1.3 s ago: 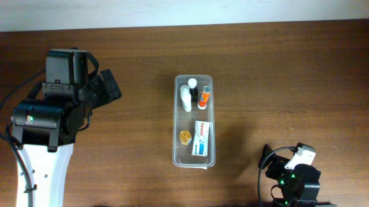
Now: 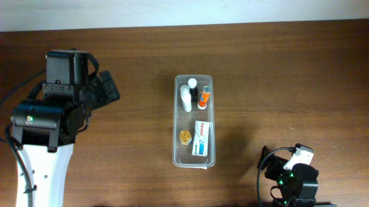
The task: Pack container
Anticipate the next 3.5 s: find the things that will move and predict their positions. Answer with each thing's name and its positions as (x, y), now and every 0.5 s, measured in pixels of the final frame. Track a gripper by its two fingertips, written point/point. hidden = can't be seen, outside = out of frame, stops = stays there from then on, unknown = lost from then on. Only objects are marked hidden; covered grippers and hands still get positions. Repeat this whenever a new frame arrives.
robot's left gripper: (72, 98)/(107, 84) (76, 107)/(113, 103) (92, 134)/(124, 135) (98, 137)/(129, 137) stops

